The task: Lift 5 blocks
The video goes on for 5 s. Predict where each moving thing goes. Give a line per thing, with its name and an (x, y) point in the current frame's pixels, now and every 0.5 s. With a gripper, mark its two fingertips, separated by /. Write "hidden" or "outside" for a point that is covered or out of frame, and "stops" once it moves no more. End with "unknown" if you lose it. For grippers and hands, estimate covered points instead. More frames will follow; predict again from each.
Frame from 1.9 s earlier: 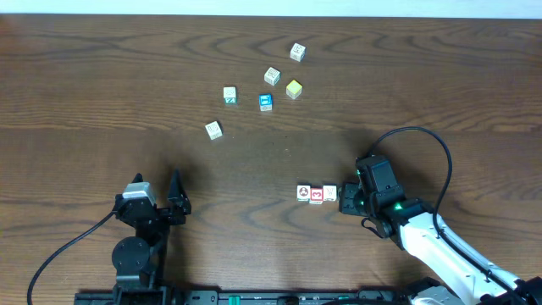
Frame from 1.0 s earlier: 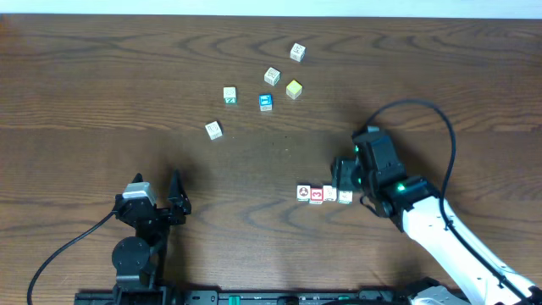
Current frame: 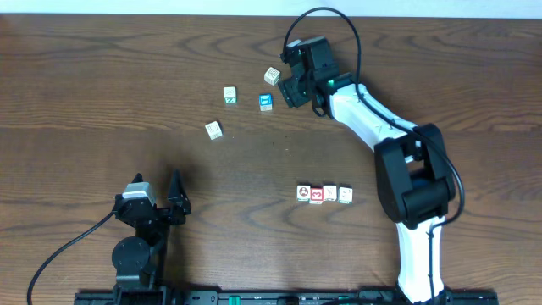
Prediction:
robot's right gripper: (285, 88)/(307, 75) (289, 89)/(303, 80) (293, 87)/(299, 83) (309, 46)/(319, 41) (301, 39)/(328, 30) (294, 72)/(315, 66) (297, 74)/(315, 70) (299, 82)/(315, 78) (303, 80)/(310, 78) (314, 55)/(323, 53) (417, 114)/(431, 114)

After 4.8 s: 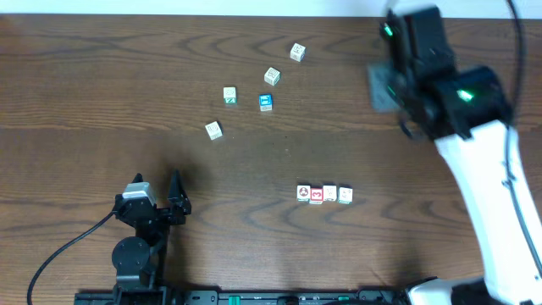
white block with green side: (346, 196) (346, 196) (346, 196) (346, 196) (342, 195) (336, 193) stops
yellow block: hidden (468, 213) (434, 202) hidden hidden hidden hidden (349, 193) stops
robot's left gripper: (142, 175)/(176, 171) (142, 175)/(176, 171) (142, 175)/(176, 171) (142, 175)/(176, 171) (142, 175)/(176, 171) (142, 175)/(176, 171) (142, 175)/(176, 171) (142, 175)/(176, 171) (142, 175)/(176, 171) (144, 173)/(178, 171) (122, 215)/(164, 214)
robot's right gripper: (389, 81)/(401, 80) (455, 168)/(470, 169) (428, 192)/(438, 196) (383, 178)/(392, 181) (361, 193)/(369, 195) (347, 186)/(355, 187) (343, 187)/(357, 188) (345, 184)/(360, 185) (357, 179)/(359, 179) (375, 179)/(375, 179) (403, 202)/(404, 202)

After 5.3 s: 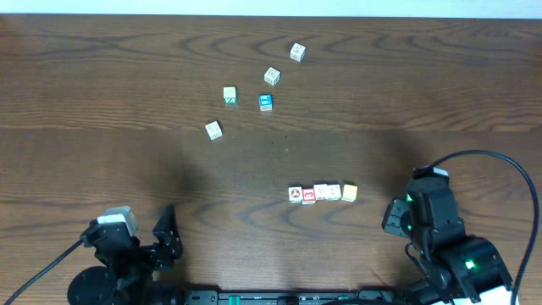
white block with ball picture: (295, 195) (295, 195) (295, 195) (295, 195) (295, 195) (295, 195) (295, 195) (294, 195) (289, 195) (279, 195) (274, 196)
red number 3 block: (308, 197) (308, 197) (308, 197) (308, 197) (308, 197) (308, 197) (308, 197) (308, 197) (302, 197) (291, 197) (287, 198)
white picture block: (320, 192) (320, 192) (320, 192) (320, 192) (320, 192) (320, 192) (320, 192) (319, 192) (315, 193) (305, 195) (300, 195)
white block with green side: (334, 192) (334, 192) (334, 192) (334, 192) (334, 192) (334, 192) (334, 192) (333, 192) (328, 194) (318, 197) (313, 197)
yellow block: (350, 193) (350, 193) (350, 193) (350, 193) (350, 193) (350, 193) (350, 193) (348, 193) (341, 194) (330, 197) (326, 197)
robot's left gripper: (133, 210)/(170, 206) (91, 235)/(141, 233) (158, 174)/(193, 175) (163, 178)/(196, 177) (183, 193)/(213, 194) (208, 192)/(209, 192) (213, 189)/(214, 189) (220, 187)/(221, 187) stops
robot's right gripper: (399, 203)/(399, 203) (400, 201)/(402, 202) (390, 197)/(390, 197) (383, 206)/(383, 206) (379, 204)/(379, 204) (378, 203)/(378, 203) (372, 205)/(372, 205) (358, 193)/(358, 193) (347, 190)/(347, 190) (337, 195)/(337, 195) (333, 193)/(333, 193)

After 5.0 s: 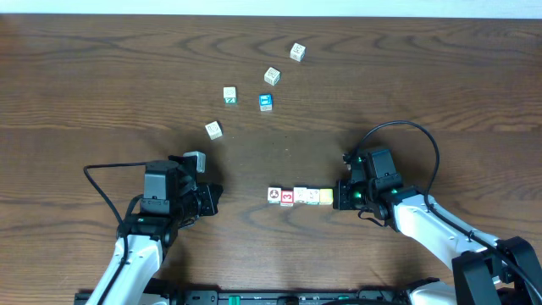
robot's right gripper: (333, 193)/(333, 193) (337, 194)/(337, 194) (345, 153)/(345, 153) (320, 150)/(320, 150) (299, 160)/(299, 160) (298, 173)/(298, 173) (296, 179)/(296, 179) (297, 182)/(297, 182) stops

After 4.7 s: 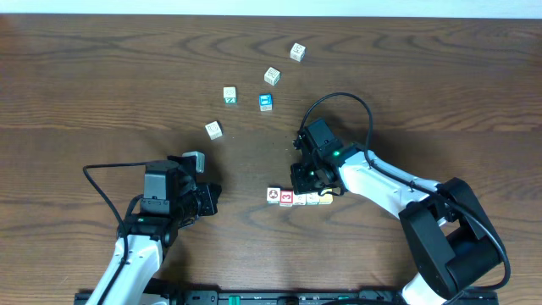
robot's right gripper: (297, 184)/(297, 184) (296, 181)/(296, 181) (292, 171)/(292, 171) (283, 174)/(283, 174) (276, 174)/(276, 174) (272, 177)/(272, 177) stops

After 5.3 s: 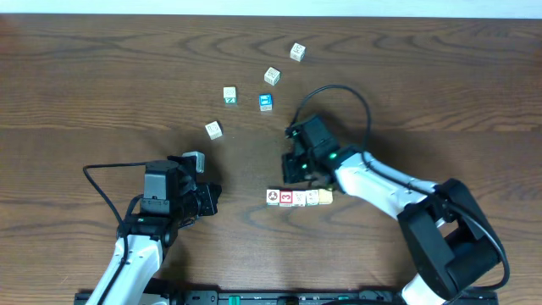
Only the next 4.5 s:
robot's left gripper: (219, 187)/(220, 187) (217, 186)/(218, 186) (217, 186)/(218, 186) (217, 186)/(218, 186) (217, 186)/(218, 186) (217, 185)/(218, 185) (196, 145)/(197, 145) (168, 176)/(169, 176) (186, 180)/(188, 180) (202, 188)/(203, 188)
robot's right gripper: (287, 168)/(287, 168) (316, 170)/(316, 170) (339, 169)/(339, 169) (339, 185)/(339, 185) (324, 195)/(324, 195) (335, 194)/(335, 194) (373, 148)/(373, 148) (419, 201)/(419, 201) (388, 204)/(388, 204) (365, 199)/(365, 199)

